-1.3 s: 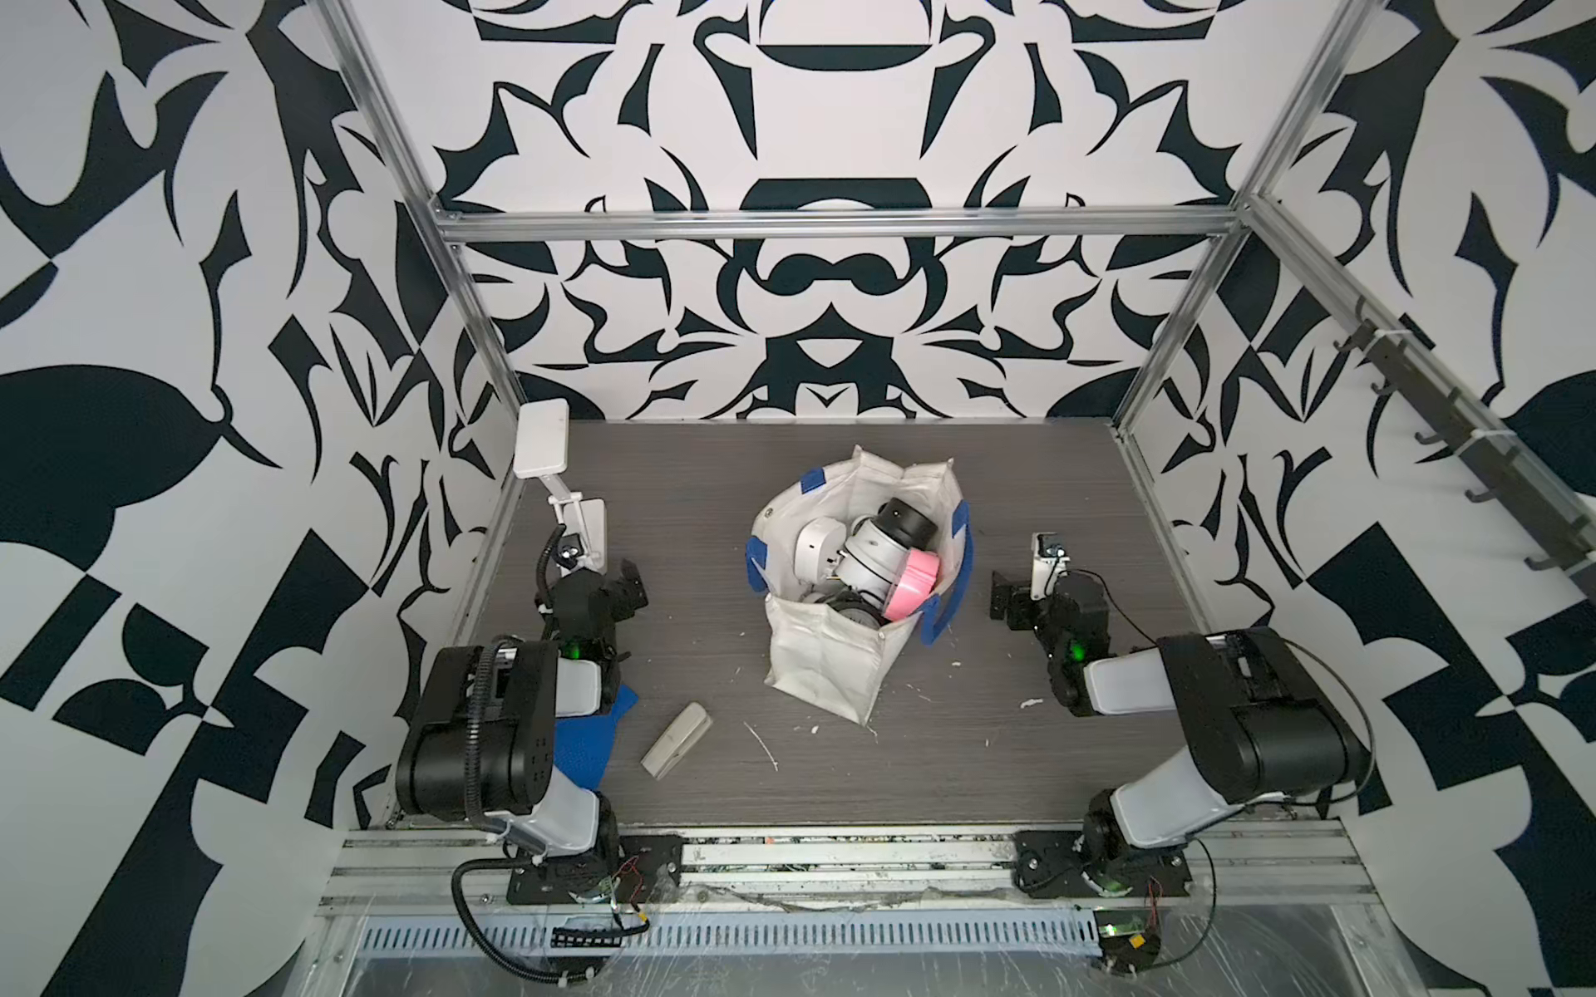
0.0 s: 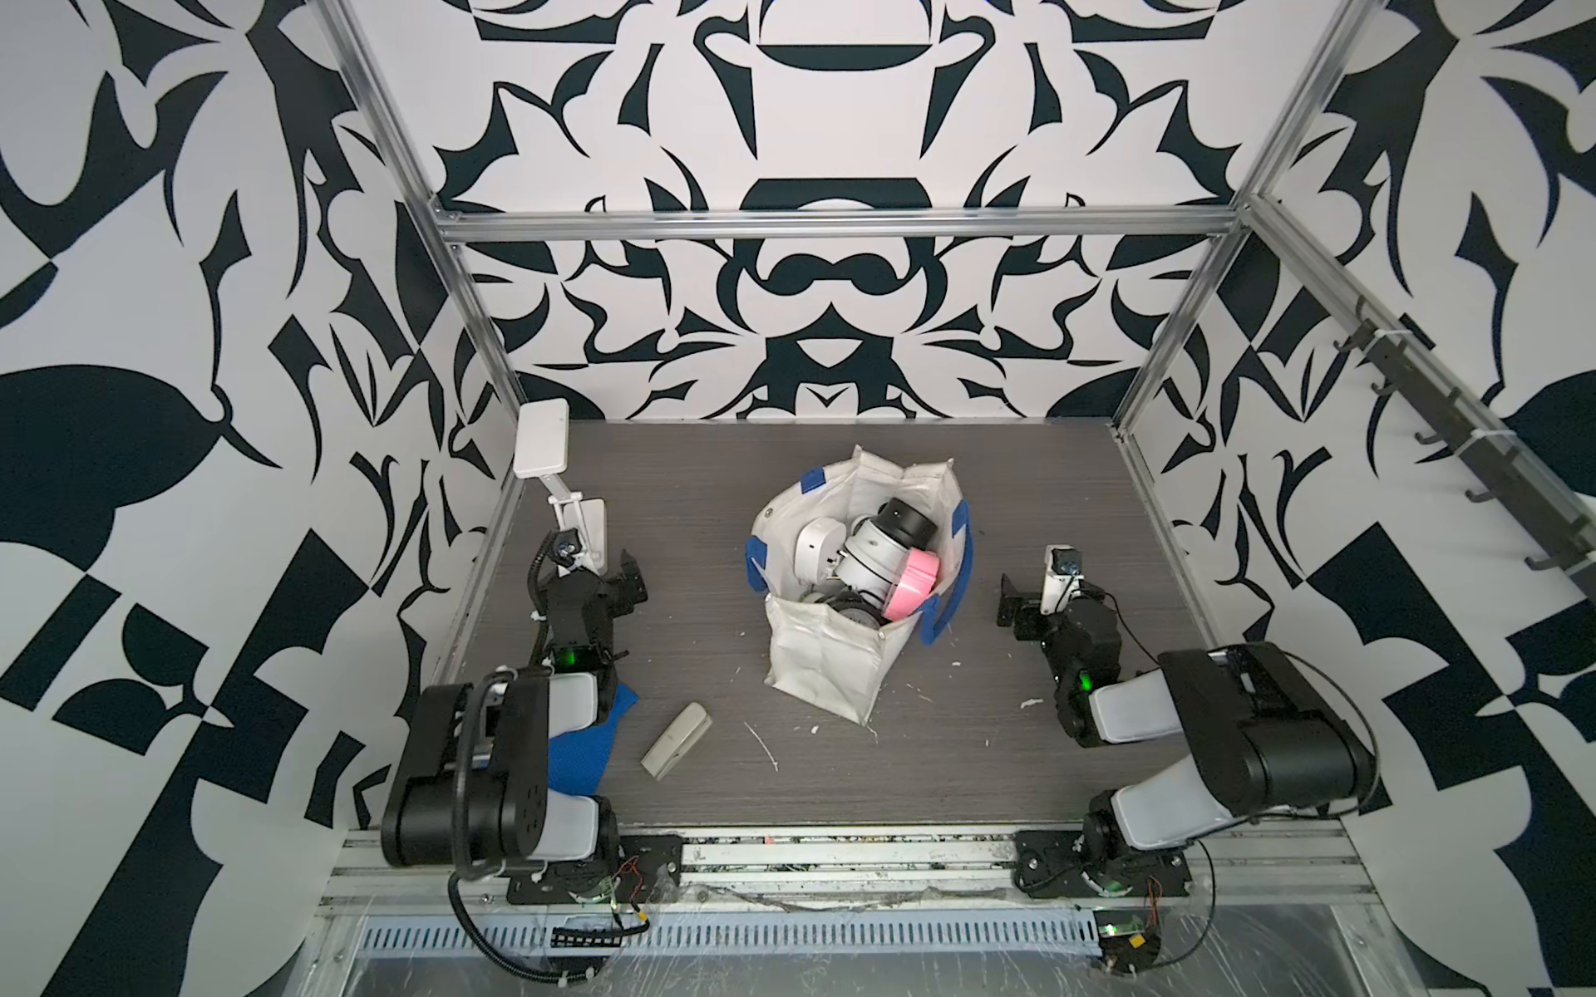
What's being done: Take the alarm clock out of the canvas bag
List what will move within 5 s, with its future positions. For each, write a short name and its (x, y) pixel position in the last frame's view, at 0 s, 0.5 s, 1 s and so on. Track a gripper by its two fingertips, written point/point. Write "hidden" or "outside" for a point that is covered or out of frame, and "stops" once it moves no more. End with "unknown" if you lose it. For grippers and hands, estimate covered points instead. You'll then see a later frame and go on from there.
white canvas bag with blue handles: (858, 583) (858, 583) (858, 583) (858, 583) (858, 583) (838, 591) (828, 591) stops
black alarm clock: (903, 526) (903, 526) (903, 526) (903, 526) (903, 526) (879, 534) (868, 537) stops
pink alarm clock: (910, 583) (910, 583) (910, 583) (910, 583) (910, 583) (884, 599) (874, 608) stops
silver-white boxy alarm clock: (870, 558) (870, 558) (870, 558) (870, 558) (870, 558) (844, 564) (833, 566) stops
black twin-bell alarm clock: (850, 616) (850, 616) (850, 616) (850, 616) (850, 616) (820, 620) (809, 622) stops
white round alarm clock: (821, 551) (821, 551) (821, 551) (821, 551) (821, 551) (793, 553) stops
left gripper: (631, 558)/(618, 553) (684, 540)/(673, 531) (738, 521)/(727, 509) (789, 516)/(779, 501) (780, 538)/(774, 525) (758, 537)/(755, 528) (762, 537)/(759, 530) (772, 540)/(770, 532) stops
right gripper: (1002, 581)/(1013, 578) (998, 573)/(1005, 568) (994, 565)/(998, 557) (984, 562)/(988, 552) (924, 582)/(929, 572) (908, 574)/(911, 564) (899, 578)/(902, 567) (886, 585)/(889, 571) (867, 576)/(873, 552) (853, 560)/(863, 528) (842, 554)/(862, 526)

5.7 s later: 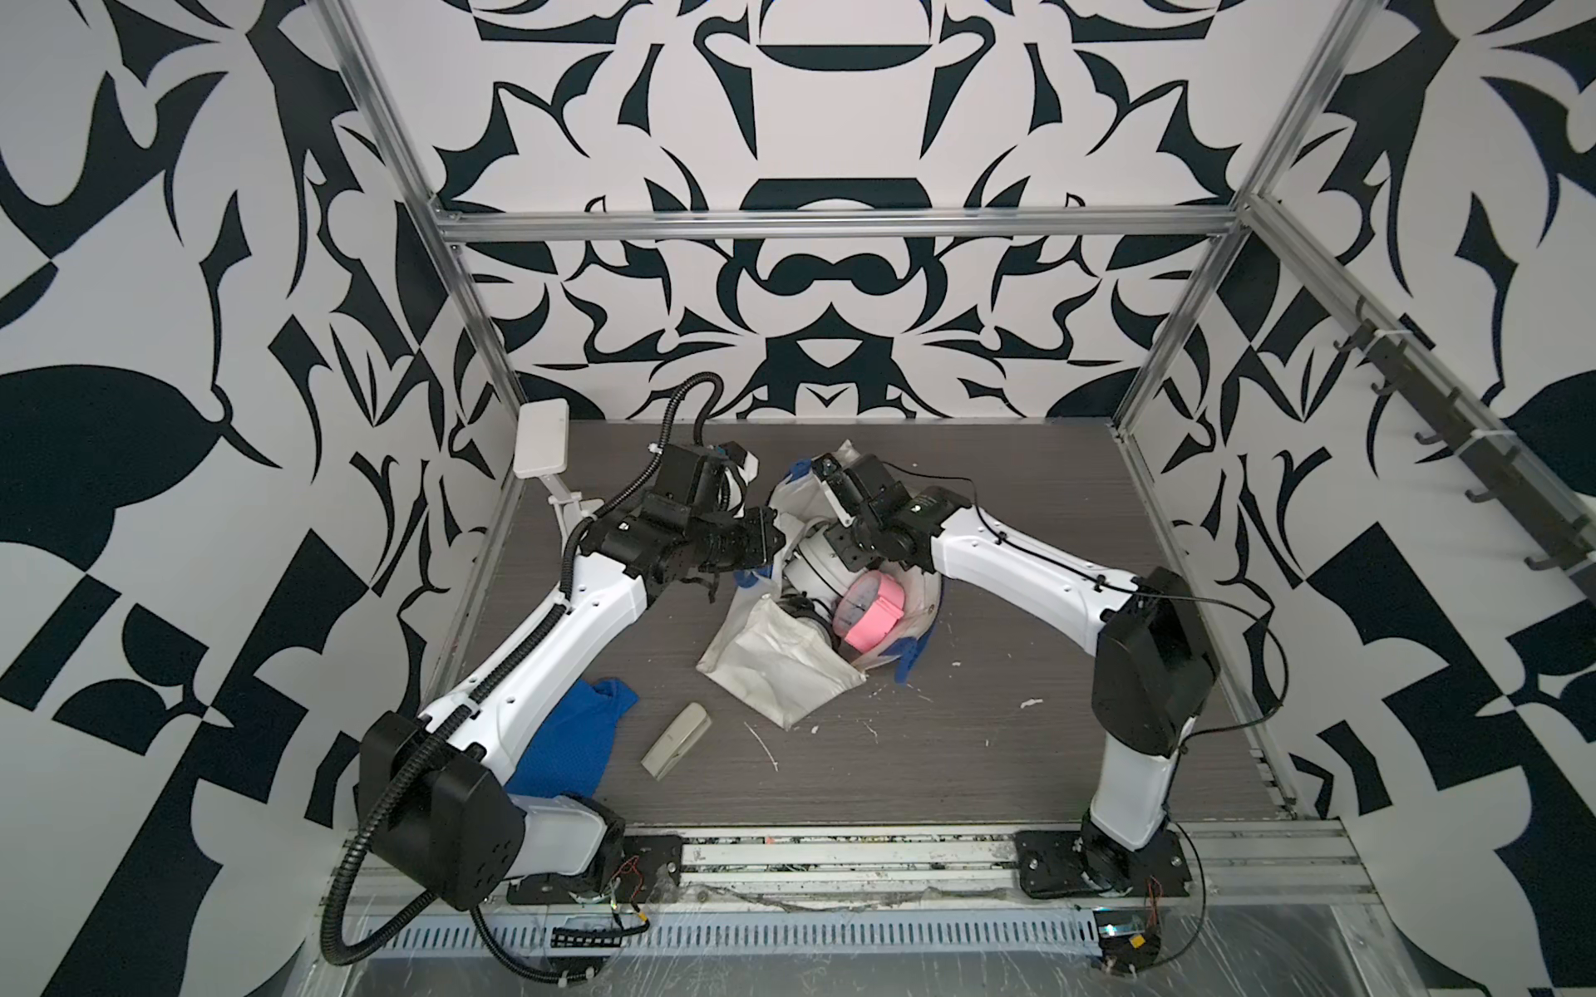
black alarm clock: (855, 538) (862, 534) (871, 529) (880, 524) (915, 507) (990, 529) (1032, 580) (1049, 609) stops
right gripper: (835, 546)/(858, 523) (842, 541)/(863, 518) (851, 534)/(870, 511) (860, 526)/(877, 504) (893, 510)/(908, 485) (972, 534)/(987, 509) (1005, 585)/(1025, 565) (1008, 607)/(1027, 590) (992, 616)/(1009, 601) (984, 615)/(999, 600) (977, 612)/(990, 597)

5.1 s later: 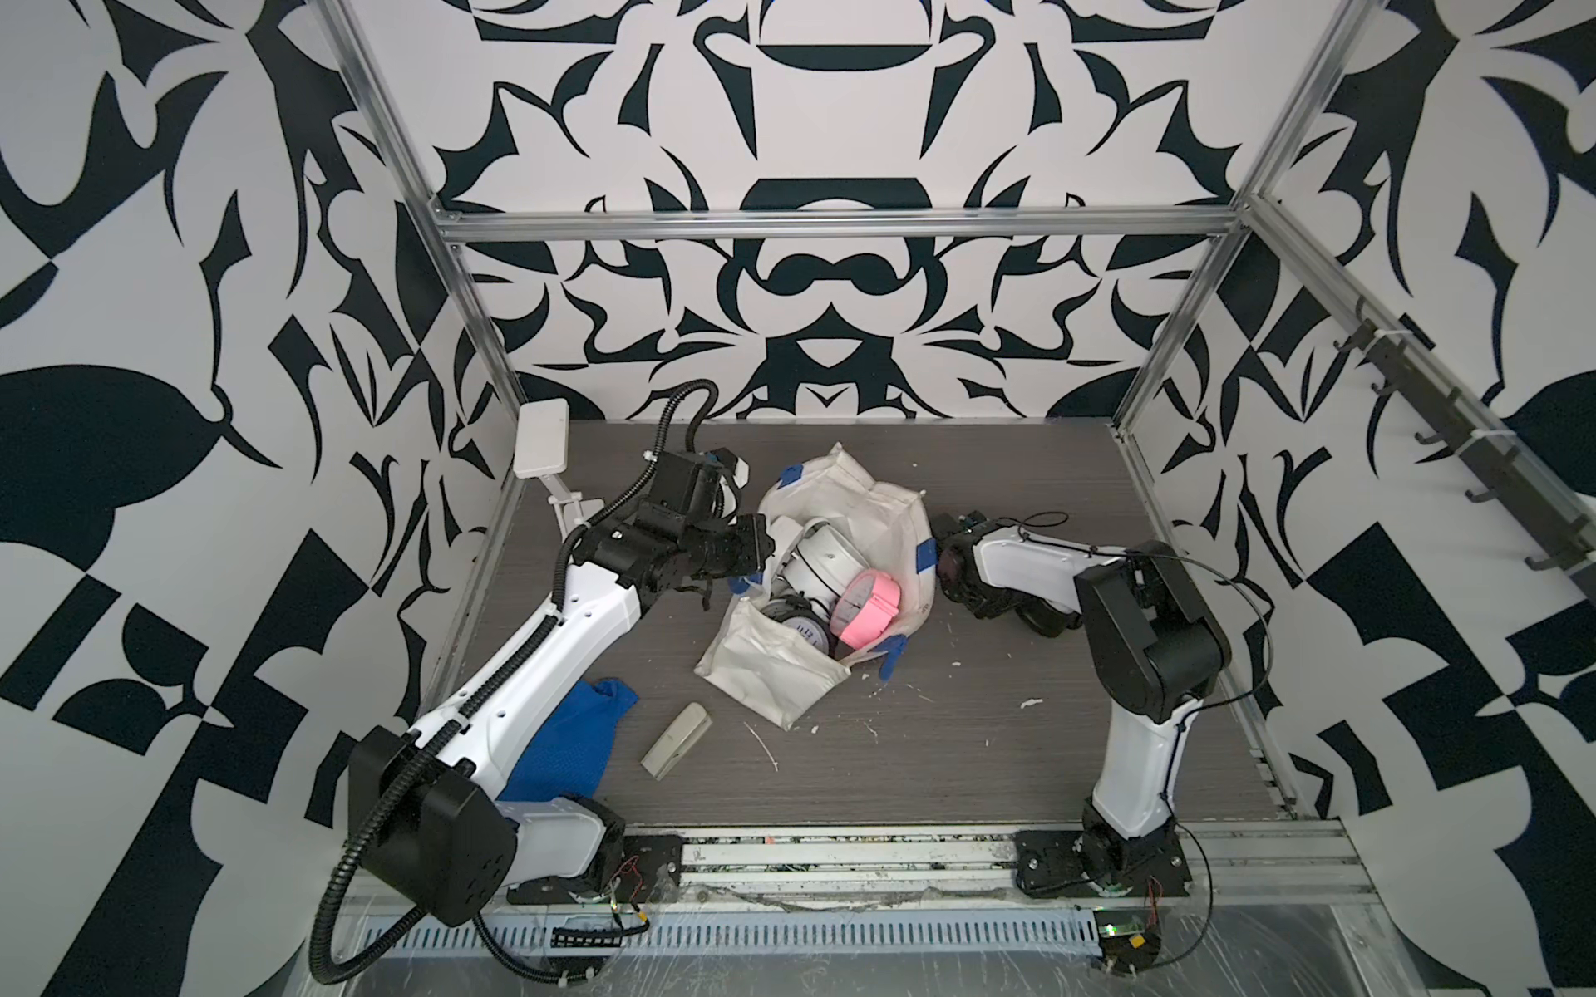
left gripper: (773, 548)/(771, 541) (773, 551)/(771, 543) (775, 551)/(772, 543) (780, 551)/(778, 543) (786, 551)/(784, 543) (793, 552)/(790, 545) stops
right gripper: (975, 611)/(988, 596) (970, 613)/(982, 598) (984, 576)/(995, 558) (948, 553)/(955, 539) (871, 586)/(877, 572) (841, 613)/(848, 594) (868, 622)/(874, 599) (884, 628)/(890, 603) (879, 630)/(888, 605) (867, 624)/(879, 603) (879, 608)/(888, 593)

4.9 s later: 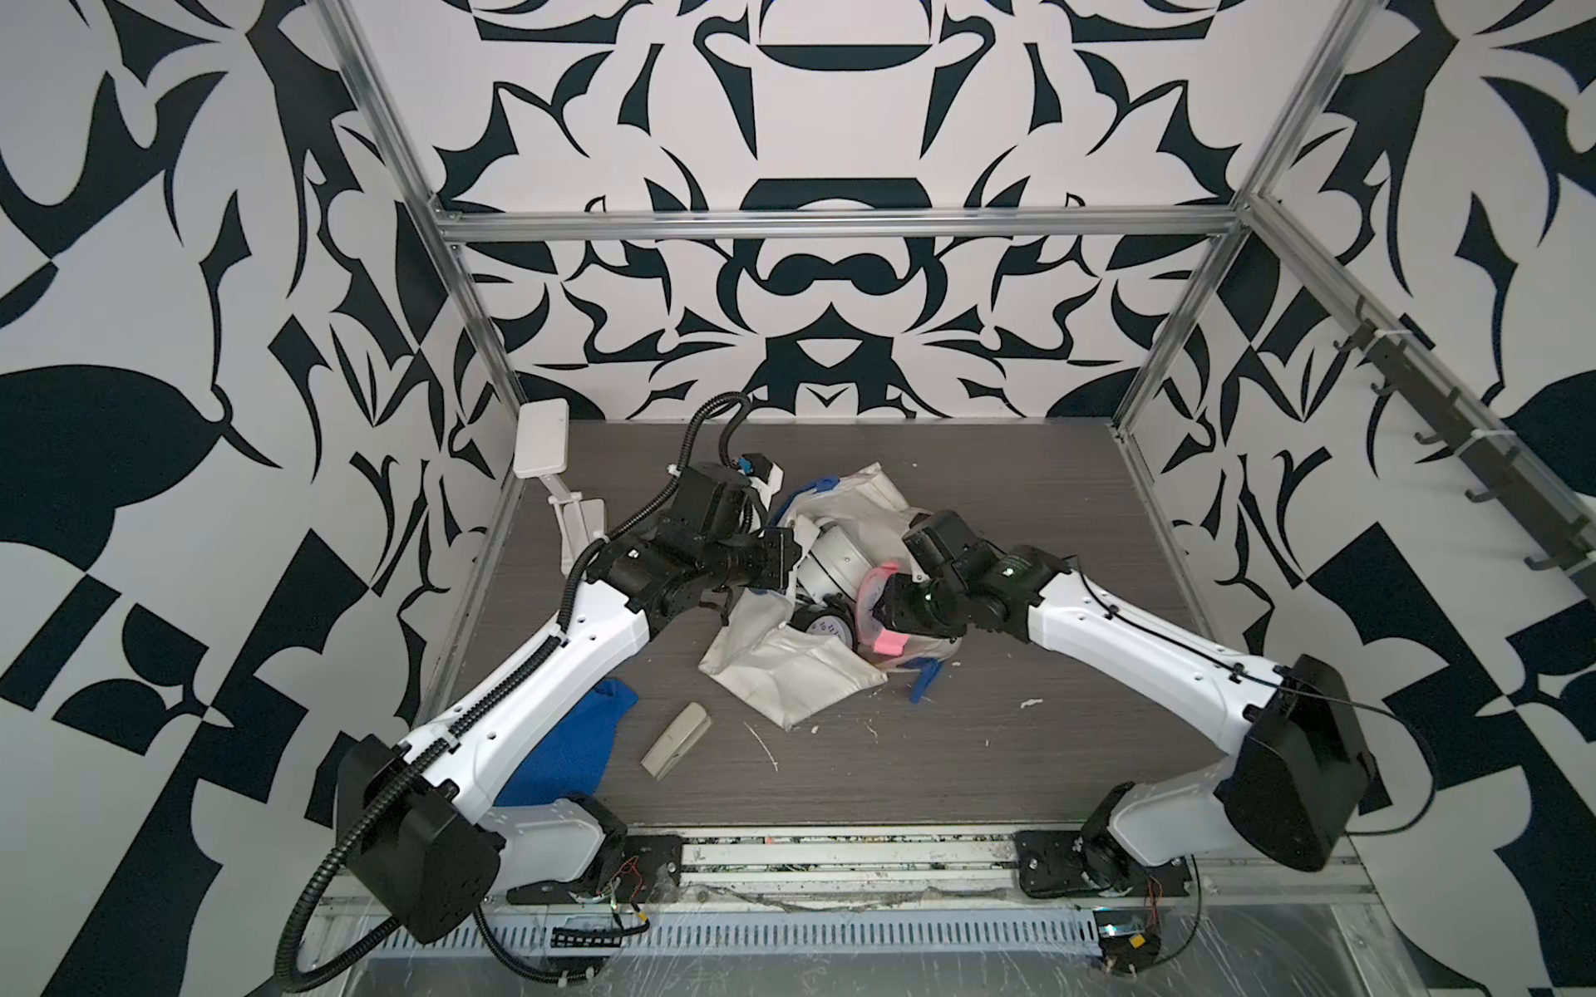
pink alarm clock: (885, 611) (910, 568) (924, 545) (986, 507) (1002, 494) (979, 517) (969, 525) (958, 513) (958, 513) (965, 521) (970, 526)
right gripper: (873, 616)/(883, 601) (901, 578)/(910, 566) (921, 555)/(929, 545) (980, 515)/(989, 505) (993, 499)/(1003, 489) (971, 516)/(981, 506) (961, 522)/(971, 512) (955, 508)/(965, 498) (955, 508)/(965, 498) (958, 521)/(967, 511) (960, 526)/(970, 516)

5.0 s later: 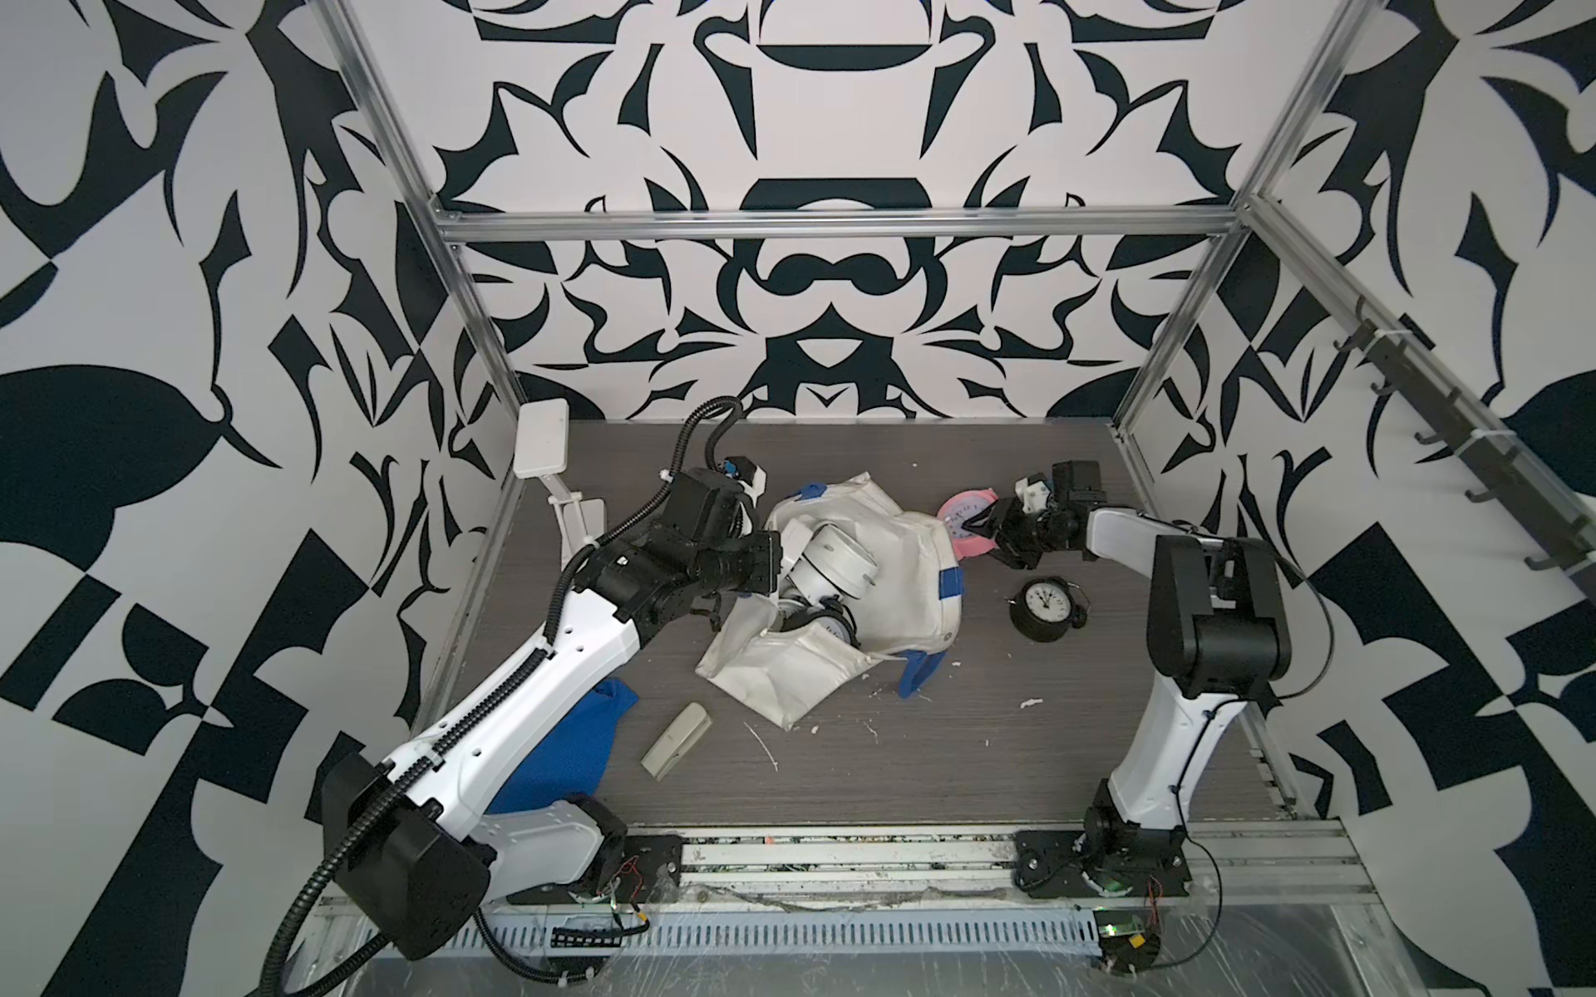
right gripper: (960, 526)/(970, 516) (965, 531)/(975, 519) (973, 535)/(983, 522) (976, 541)/(986, 528) (983, 539)/(993, 525) (990, 531)/(997, 518) (986, 500)/(991, 490) (881, 576)/(886, 566) (827, 610)/(831, 593) stops

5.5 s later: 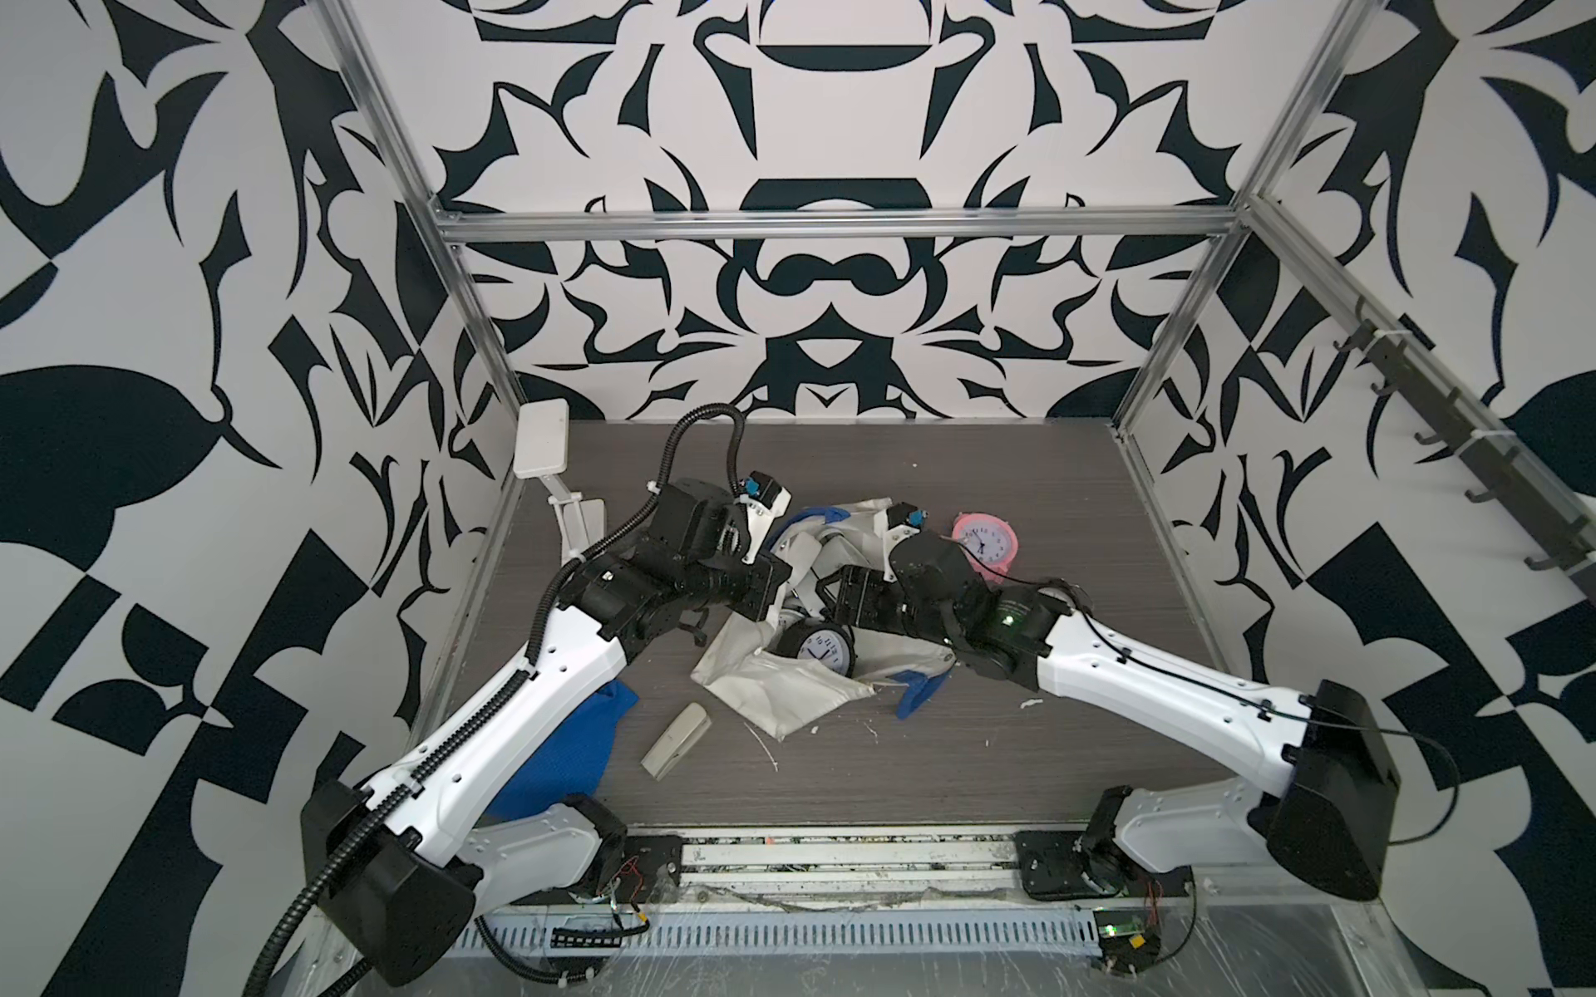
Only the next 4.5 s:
silver-white boxy alarm clock: (835, 571) (831, 572) (827, 573) (829, 572) (833, 573) (830, 573) (830, 573) (835, 568) (859, 552) (874, 546)
right gripper: (821, 598)/(828, 578) (819, 602)/(826, 580) (818, 607)/(824, 582) (829, 605)/(834, 580) (845, 613)/(853, 591) (821, 611)/(833, 586) (808, 598)/(825, 576) (815, 592)/(832, 567) (848, 574)/(863, 550) (862, 569)/(877, 544)

